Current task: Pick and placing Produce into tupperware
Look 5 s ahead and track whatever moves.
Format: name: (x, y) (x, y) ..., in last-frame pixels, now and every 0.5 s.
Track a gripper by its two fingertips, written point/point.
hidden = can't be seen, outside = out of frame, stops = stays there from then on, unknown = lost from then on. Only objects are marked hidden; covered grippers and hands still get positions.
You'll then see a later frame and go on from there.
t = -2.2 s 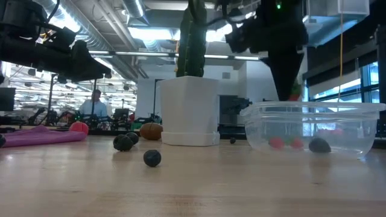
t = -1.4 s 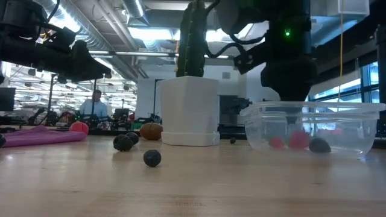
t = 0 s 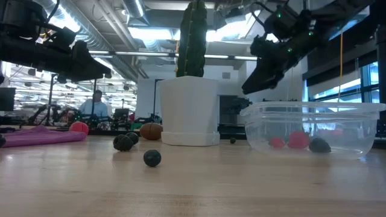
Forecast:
robot's right gripper: (243, 91)/(243, 95) (242, 93)/(238, 98) (230, 101)/(227, 106) (231, 106)/(227, 110) (230, 106)/(228, 110) (229, 105)/(226, 108) (232, 102)/(230, 103) (238, 113)/(237, 115) (237, 115)/(236, 117) (237, 122)/(237, 124) (230, 136)/(229, 137)

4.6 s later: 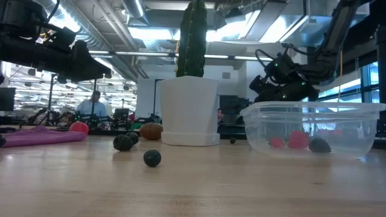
small dark blueberry: (232, 140) (232, 140) (232, 140) (232, 140) (232, 140) (235, 136) (248, 112) (260, 87) (289, 96) (298, 130) (293, 143)
robot's right gripper: (236, 126)/(235, 127) (231, 137)/(229, 139) (232, 139)/(229, 141) (232, 145)/(229, 145) (231, 146)/(230, 145) (231, 146)/(231, 145) (228, 123)/(228, 123) (260, 90)/(259, 91) (293, 101)/(292, 104) (300, 134)/(299, 135) (298, 132)/(297, 135)

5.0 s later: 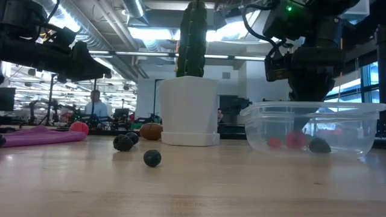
robot's left gripper: (104, 76)/(110, 72) (104, 76)/(111, 72) (113, 51)/(106, 42) (112, 64)/(107, 57) (112, 87)/(108, 83) (129, 94)/(122, 95) (139, 87)/(133, 87) (137, 95)/(132, 94) (137, 105)/(133, 105) (141, 126)/(136, 128) (138, 141)/(132, 145)
robot's right gripper: (298, 132)/(297, 135) (273, 97)/(269, 105) (266, 45)/(261, 52) (268, 69)/(267, 74) (269, 75)/(269, 79) stops

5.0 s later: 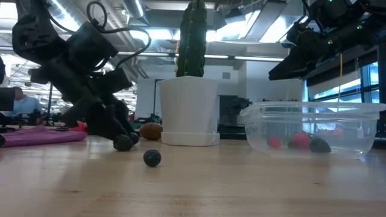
dark blackberry: (131, 139) (131, 139) (131, 139) (147, 122) (173, 93) (207, 44) (218, 22) (239, 50) (260, 78) (281, 105) (282, 136)
robot's left gripper: (138, 141)/(132, 145) (140, 141)/(135, 145) (138, 143)/(135, 145) (145, 134)/(144, 134) (182, 96)/(180, 94) (214, 46)/(215, 42) (222, 26)/(225, 22) (245, 35)/(249, 32) (274, 79)/(280, 79) (279, 103)/(286, 103) (276, 103)/(284, 104)
robot's right gripper: (270, 78)/(270, 82) (270, 78)/(270, 82) (270, 78)/(270, 82) (270, 78)/(270, 82) (270, 78)/(270, 82) (271, 78)/(270, 82) (276, 86)/(275, 90) (276, 86)/(275, 90) (280, 93)/(280, 97) stops

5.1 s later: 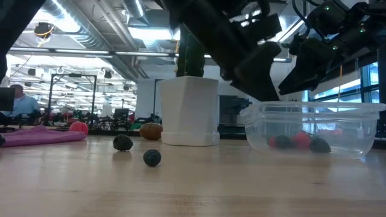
robot's left gripper: (271, 100)/(277, 102) (243, 62)/(247, 62) (201, 57)/(202, 55) (191, 62)/(193, 57) (190, 60)/(187, 44) (168, 92)/(172, 84) (163, 97)/(169, 88) (159, 101)/(163, 87) (146, 109)/(152, 102) (135, 126)/(140, 125) (134, 130)/(139, 129)

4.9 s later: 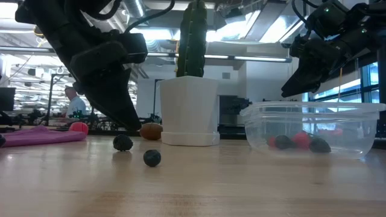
bumpy blackberry: (123, 143) (123, 143) (123, 143) (123, 143) (148, 127) (211, 87) (265, 64) (287, 105) (296, 145) stops
robot's left gripper: (134, 130)/(139, 129) (130, 134)/(135, 135) (126, 148)/(131, 152) (126, 150)/(128, 153) (144, 137)/(147, 136) (235, 41)/(239, 36) (274, 78)/(279, 75) (284, 106)/(292, 103) (271, 87)/(280, 83) (219, 57)/(220, 51) (193, 44)/(183, 30)
robot's right gripper: (284, 94)/(283, 100) (284, 94)/(283, 100) (283, 94)/(283, 99) (283, 94)/(283, 99) (283, 94)/(283, 99) (283, 94)/(283, 99) (283, 94)/(283, 99) (284, 94)/(283, 99) (284, 95)/(284, 100) (286, 87)/(283, 94) (286, 86)/(283, 94)

